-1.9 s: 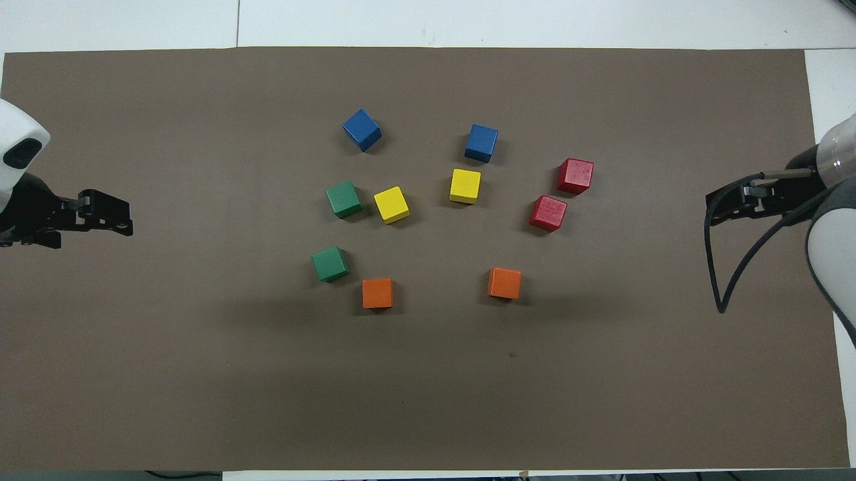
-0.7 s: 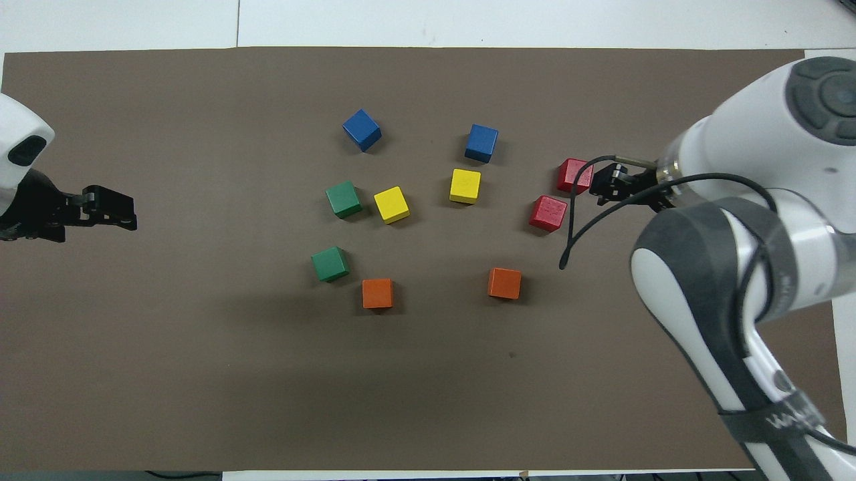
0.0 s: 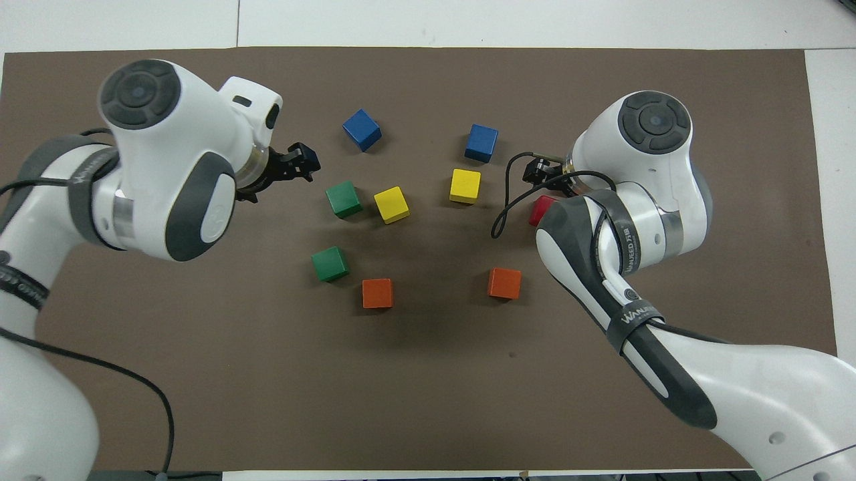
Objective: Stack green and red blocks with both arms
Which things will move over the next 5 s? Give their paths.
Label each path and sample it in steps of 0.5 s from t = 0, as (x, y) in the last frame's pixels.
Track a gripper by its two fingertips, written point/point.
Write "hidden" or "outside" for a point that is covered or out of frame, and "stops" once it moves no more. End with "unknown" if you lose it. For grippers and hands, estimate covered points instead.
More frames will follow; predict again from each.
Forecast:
green block: (344, 199) (344, 199) (344, 199) (345, 201) (308, 199) (183, 191) (162, 201) (164, 207) (165, 207) hidden (165, 207)
red block: (547, 212) (547, 212) (544, 212) (553, 210) (677, 207) (700, 208) (686, 206) (686, 204) hidden hidden (686, 204)
robot's left gripper: (306, 174)/(256, 194) (341, 164)/(297, 184) (354, 178)/(312, 199) (359, 186)/(318, 206) (337, 192)/(312, 204) (195, 183)/(165, 188) (175, 196)/(146, 197) (176, 205)/(148, 206) (180, 190)/(131, 195) (318, 202)/(270, 220) (338, 227)/(293, 245)
robot's right gripper: (586, 201)/(539, 185) (570, 205)/(525, 191) (561, 215)/(528, 205) (560, 214)/(535, 206) (700, 201)/(668, 198) (712, 207)/(683, 204) (695, 202)/(669, 200) (715, 196)/(667, 191) (658, 165)/(605, 154) (603, 165)/(556, 150) (592, 170)/(548, 157)

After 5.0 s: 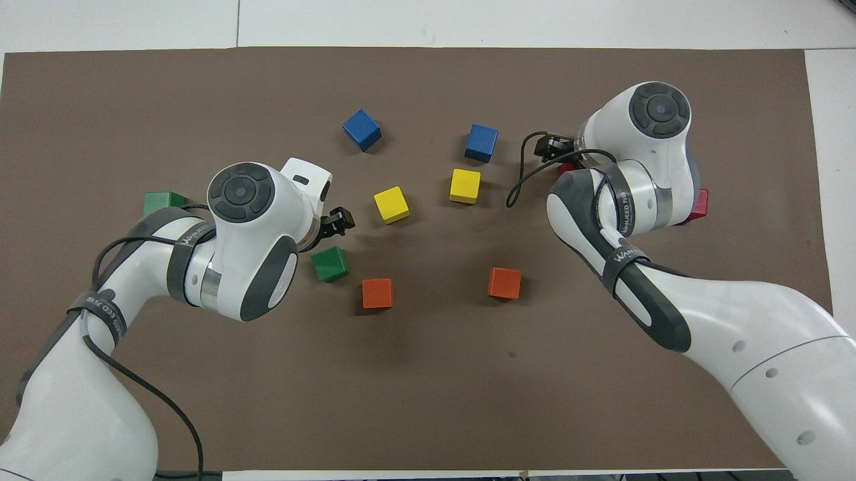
green block: (329, 265) (329, 265) (330, 264) (256, 237) (157, 222) (148, 210) (146, 205) stops
red block: (575, 175) (573, 175) (585, 166) (694, 187) (701, 196) stops
robot's left gripper: (339, 229)/(295, 247) (348, 242)/(304, 261) (347, 251)/(317, 264) (302, 236)/(274, 246) (165, 215)/(136, 217) (165, 203)/(135, 205) (164, 199)/(135, 201) (162, 198)/(134, 200) (170, 196)/(128, 199) (146, 197)/(94, 201) (93, 238)/(29, 245)
robot's right gripper: (591, 171)/(548, 158) (583, 172)/(556, 164) (601, 172)/(574, 166) (725, 181)/(694, 176) (704, 189)/(676, 185) (703, 190)/(675, 186) (705, 189)/(677, 185) (705, 188)/(678, 181) (706, 188)/(678, 180) (716, 197)/(670, 184) (735, 190)/(685, 177)

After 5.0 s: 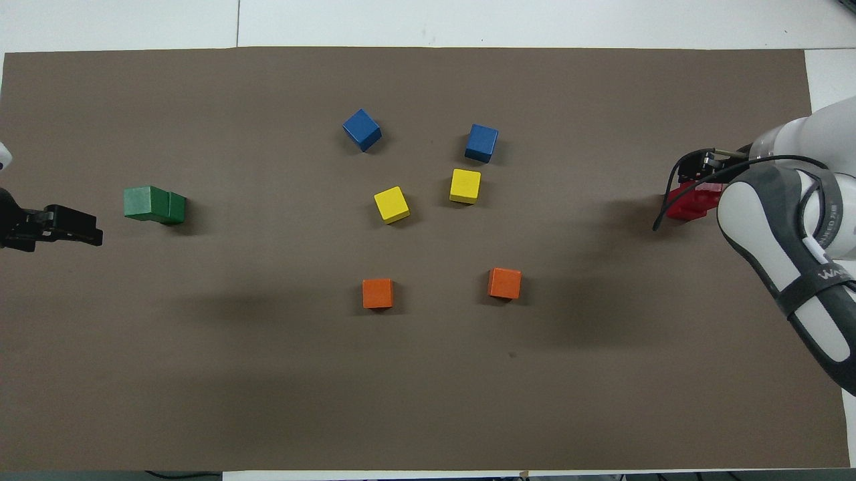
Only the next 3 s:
robot's left gripper: (94, 237)/(30, 243) (109, 237)/(43, 243) (104, 226)/(37, 231) (105, 228)/(38, 232) (99, 224)/(30, 228) (116, 223)/(46, 224) (130, 222)/(59, 224)
robot's right gripper: (733, 190)/(684, 177) (771, 193)/(709, 184) (793, 230)/(724, 225) (785, 237)/(716, 234) stops

